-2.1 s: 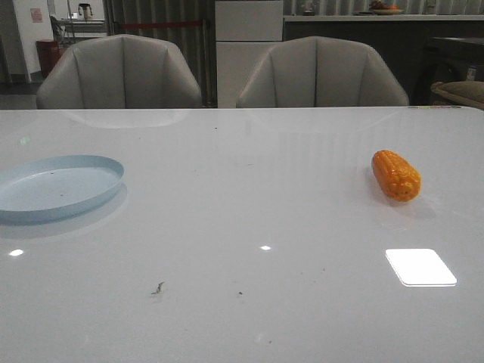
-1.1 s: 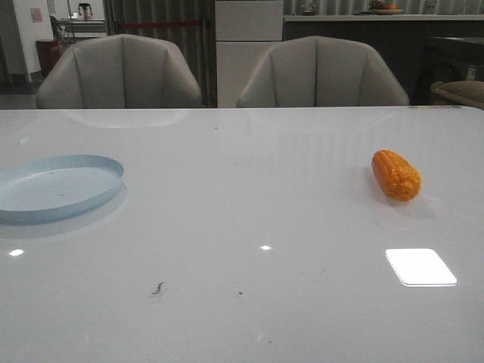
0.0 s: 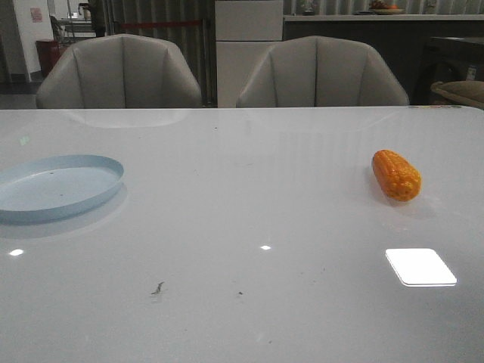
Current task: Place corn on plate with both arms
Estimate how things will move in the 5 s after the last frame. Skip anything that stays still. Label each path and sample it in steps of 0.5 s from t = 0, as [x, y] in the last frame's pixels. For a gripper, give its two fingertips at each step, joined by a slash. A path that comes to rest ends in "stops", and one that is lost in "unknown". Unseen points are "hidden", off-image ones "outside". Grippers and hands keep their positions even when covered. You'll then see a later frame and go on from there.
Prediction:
light blue plate: [53, 188] [53, 188] [53, 188] [53, 188] [54, 187] [60, 183] [75, 161] [124, 118] [204, 131] [230, 169] [230, 185]
robot's left gripper: outside outside outside outside outside/[17, 179] outside/[8, 202] [11, 155]/[20, 154] [68, 110]/[76, 107] [154, 122]/[161, 119] [175, 168]/[182, 166] [168, 168]/[191, 160]

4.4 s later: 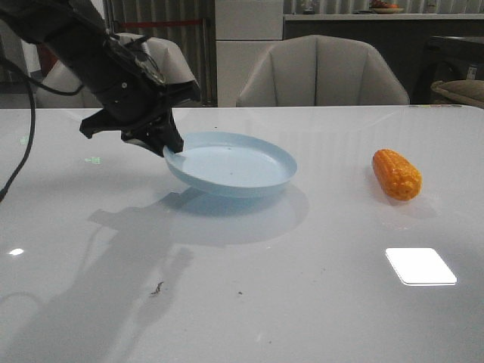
light blue plate: [230, 164] [230, 185] stops
orange corn cob: [396, 175] [396, 175] [396, 175] [396, 175] [396, 175] [396, 175] [396, 175] [400, 175] [380, 142] [289, 122] [247, 168]
robot's left gripper: [174, 158]/[182, 156] [169, 169]/[191, 162] [125, 108]/[148, 100] outside outside outside stops
robot's right gripper: outside outside outside outside outside [421, 74]/[457, 78] [382, 142]/[417, 145] [379, 179]/[413, 183] [366, 160]/[397, 162] [268, 120]/[297, 119] [221, 181]/[251, 175]

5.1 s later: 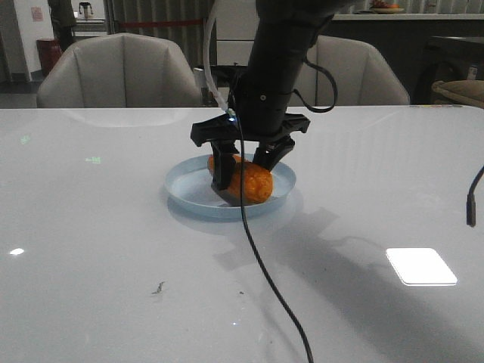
robot's right gripper: [221, 188]/[251, 182] [211, 186]/[248, 180] outside outside outside stops

